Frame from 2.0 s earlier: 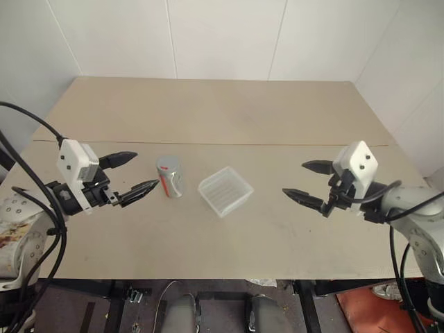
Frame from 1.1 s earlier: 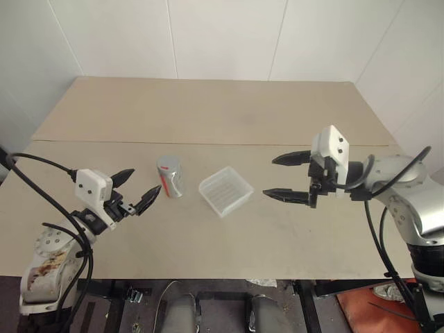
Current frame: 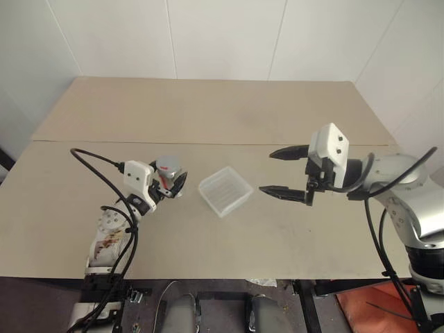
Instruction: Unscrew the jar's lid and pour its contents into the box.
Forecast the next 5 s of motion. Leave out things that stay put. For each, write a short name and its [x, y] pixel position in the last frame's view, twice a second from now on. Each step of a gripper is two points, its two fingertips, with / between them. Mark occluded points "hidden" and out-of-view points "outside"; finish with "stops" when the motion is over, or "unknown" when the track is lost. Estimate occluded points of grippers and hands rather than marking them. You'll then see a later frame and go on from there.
silver jar with red stripe: [171, 179] [174, 175] [189, 161] [196, 153] [200, 169] [187, 159] [194, 157] [189, 157] [174, 159] [184, 158] [188, 156]
gray lid with red mark: [167, 164] [171, 159] [186, 141] [194, 129] [198, 144] [183, 135] [190, 135] [185, 135] [170, 137] [180, 136] [184, 134]
left gripper: [160, 160]/[187, 171] [165, 158]/[188, 165] [189, 142]/[203, 159] [202, 131]/[210, 153] [209, 148]/[214, 176] [200, 140]/[201, 163] [202, 138]/[207, 162] [198, 138]/[203, 161] [189, 142]/[189, 163] [194, 140]/[198, 161] [196, 138]/[201, 161]
right gripper: [268, 155]/[258, 188] [263, 146]/[251, 179] [220, 124]/[203, 153] [187, 115]/[173, 137] [178, 130]/[185, 162] [198, 123]/[203, 159] [178, 116]/[161, 146] [181, 112]/[161, 140] [228, 102]/[208, 125] [197, 109]/[179, 139] [181, 114]/[162, 143]

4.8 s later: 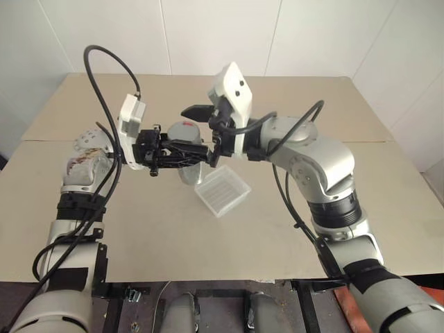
silver jar with red stripe: [188, 156] [187, 157] [186, 157] [185, 158] [181, 163] [182, 155] [186, 140] [212, 140] [215, 135] [176, 130] [174, 159]
gray lid with red mark: [184, 134] [183, 134] [182, 134] [187, 128] [212, 97] [246, 126] [287, 196] stops
left gripper: [196, 138]/[201, 161] [196, 138]/[201, 161] [195, 139]/[201, 161] [195, 140]/[200, 163] [192, 146]/[196, 168] [189, 139]/[197, 161] [186, 124]/[201, 146] [222, 136]/[226, 148] [226, 140]/[230, 137] [175, 125]/[191, 123] [166, 146]/[187, 152]
right gripper: [180, 114]/[161, 143] [183, 114]/[163, 143] [185, 113]/[166, 143] [187, 109]/[171, 137] [204, 84]/[194, 102] [239, 115]/[227, 129] [287, 182]/[268, 198] [274, 164]/[261, 184] [265, 157]/[255, 182] [268, 154]/[257, 180] [266, 152]/[253, 176]

